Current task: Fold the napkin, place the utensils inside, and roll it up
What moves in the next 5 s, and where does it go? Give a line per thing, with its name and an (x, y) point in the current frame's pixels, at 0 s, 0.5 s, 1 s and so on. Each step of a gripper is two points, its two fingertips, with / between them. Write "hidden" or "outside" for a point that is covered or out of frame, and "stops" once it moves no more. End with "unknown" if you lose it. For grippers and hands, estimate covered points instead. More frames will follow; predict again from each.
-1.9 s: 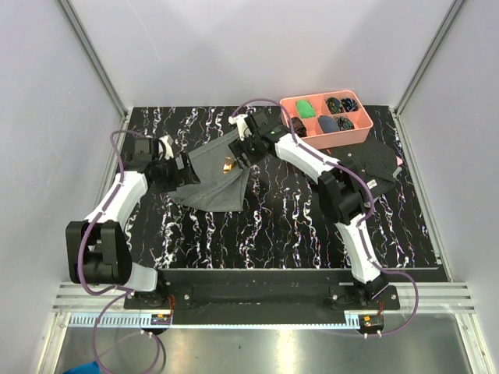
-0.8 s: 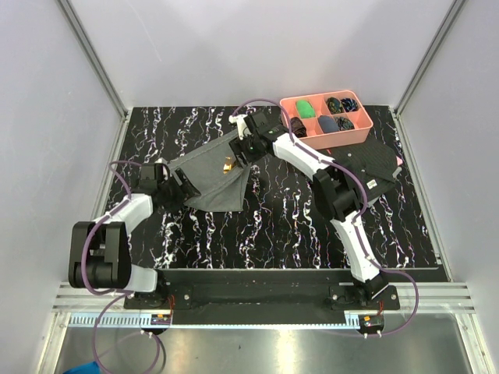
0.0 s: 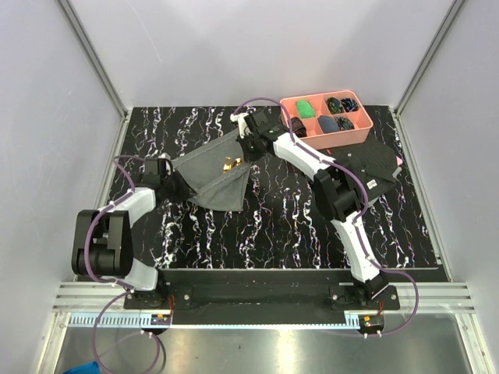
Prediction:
grey cloth napkin: (218, 171) (219, 170) (218, 170) (218, 170) (217, 171) (217, 171) (217, 171) (217, 171) (217, 171) (214, 185) (211, 205)
robot's left gripper: (194, 194)/(196, 193) (194, 190)/(197, 189) (193, 191)/(198, 188) (186, 187)/(204, 176) (179, 199)/(197, 186) (172, 203)/(190, 188) (170, 201)/(188, 186) (169, 199)/(187, 184) (165, 190)/(183, 176) (145, 165)/(166, 152) (133, 168)/(154, 154)
robot's right gripper: (246, 159)/(246, 159) (248, 152)/(248, 152) (246, 151)/(246, 151) (238, 149)/(255, 140) (234, 174)/(251, 166) (229, 182)/(244, 175) (228, 178)/(244, 170) (225, 174)/(240, 166) (230, 184)/(245, 175) (217, 205)/(234, 198) (207, 223)/(226, 218)

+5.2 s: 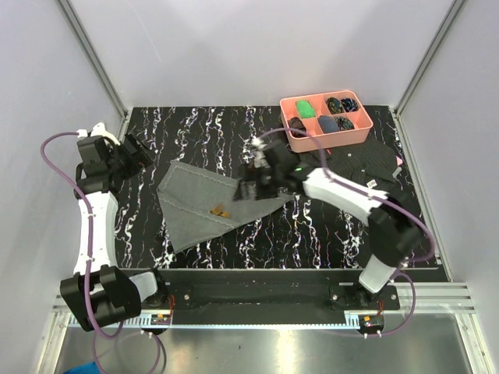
grey cloth napkin: (211, 205) (211, 205) (211, 205) (211, 205) (210, 204) (207, 204) (201, 204) (195, 206) stops
robot's left gripper: (133, 168)/(154, 154) (134, 170)/(155, 157) (134, 170)/(156, 157) (136, 170)/(157, 156) (136, 170)/(157, 157) (137, 171)/(158, 158) (138, 171)/(159, 158) (140, 171)/(161, 159) stops
robot's right gripper: (234, 200)/(254, 199) (281, 199)/(296, 204) (283, 200)/(296, 204) (283, 198)/(292, 201) (286, 198)/(289, 199) (286, 184)/(287, 184) (258, 183)/(259, 183) (214, 198)/(215, 198) (197, 227)/(198, 227) (192, 234)/(192, 234) (186, 233)/(186, 233)

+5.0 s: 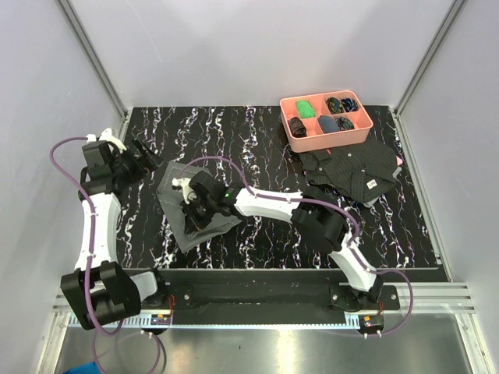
grey cloth napkin: (195, 206) (195, 206) (195, 206) (195, 206) (195, 206) (208, 204) (224, 201) (237, 198) (242, 196) stops
robot's left gripper: (142, 173)/(162, 160) (143, 173)/(163, 160) (143, 176)/(163, 163) (152, 198)/(170, 183) (159, 206)/(175, 190) (167, 206)/(185, 191) (190, 206)/(210, 196) (206, 224)/(223, 212) (211, 226)/(223, 216) (216, 227)/(219, 224) (221, 222)/(221, 222)
robot's right gripper: (186, 233)/(186, 233) (178, 244)/(186, 235) (206, 223)/(220, 209) (230, 208)/(243, 203) (224, 206)/(232, 204) (227, 209)/(227, 209) (265, 207)/(265, 207) (270, 214)/(270, 214) (270, 214)/(270, 214) (270, 214)/(270, 214) (268, 209)/(281, 211)

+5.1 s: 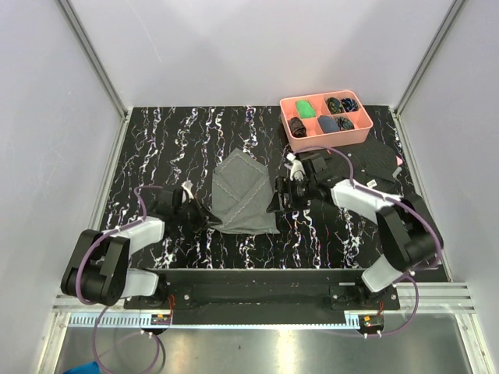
robot's left gripper: (221, 222)/(221, 222) (216, 220)/(220, 217) (188, 219)/(202, 204) (177, 221)/(191, 205) (195, 227)/(209, 216) (211, 232)/(218, 227) (217, 219)/(217, 219) (214, 216)/(214, 216) (212, 214)/(212, 214) (207, 212)/(207, 212) (203, 211)/(203, 211)
robot's right gripper: (267, 211)/(282, 211) (253, 233)/(269, 221) (213, 229)/(224, 216) (204, 232)/(212, 221) (223, 228)/(239, 209) (231, 231)/(248, 214) (226, 241)/(240, 221) (216, 235)/(230, 213) (218, 233)/(231, 213) (231, 228)/(241, 216) (238, 227)/(241, 223)

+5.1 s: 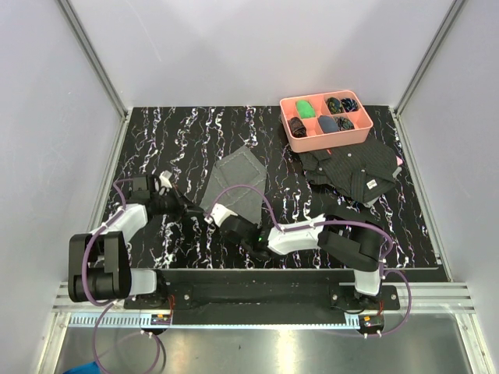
grey cloth napkin: (235, 192) (235, 199) (234, 200) (236, 199) (238, 199) (240, 198) (242, 198) (242, 198) (243, 198) (248, 199) (259, 195)
robot's left gripper: (203, 211)/(203, 211) (184, 212)/(197, 199) (179, 211)/(196, 201) (200, 229)/(217, 222) (211, 234)/(228, 226) (215, 223)/(231, 215) (219, 217)/(234, 210) (222, 215)/(235, 207) (222, 216)/(235, 207) (224, 214)/(237, 205) (230, 209)/(242, 201)
robot's right gripper: (239, 226)/(240, 224) (232, 234)/(232, 234) (233, 232)/(233, 232) (236, 231)/(236, 231) (236, 231)/(236, 231) (236, 231)/(236, 231) (235, 231)/(235, 231) (235, 230)/(235, 230) (235, 231)/(235, 231) (235, 230)/(235, 230) (240, 224)/(249, 223)

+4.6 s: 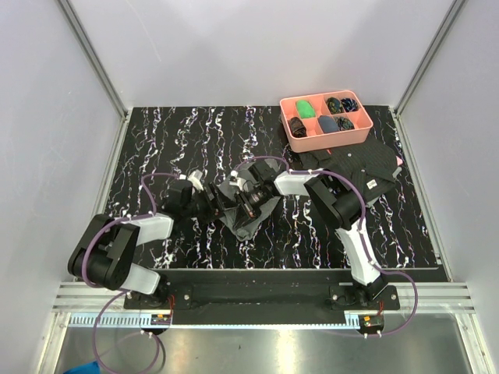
grey cloth napkin: (248, 199) (260, 194) (265, 193) (264, 192) (263, 192) (263, 192) (262, 192) (255, 201) (246, 212) stops
robot's left gripper: (224, 213)/(237, 205) (231, 209)/(243, 202) (216, 218)/(231, 209) (204, 218)/(220, 208) (202, 218)/(216, 207) (198, 217)/(213, 206) (198, 217)/(212, 207) (193, 216)/(207, 205) (189, 215)/(204, 206) (200, 223)/(215, 214) (208, 234)/(223, 226)
robot's right gripper: (235, 230)/(236, 230) (241, 224)/(250, 222) (239, 231)/(250, 224) (235, 226)/(247, 215) (234, 229)/(240, 221) (233, 225)/(240, 217) (234, 223)/(241, 214) (230, 222)/(230, 222) (226, 236)/(226, 236) (230, 230)/(230, 230) (230, 228)/(230, 228)

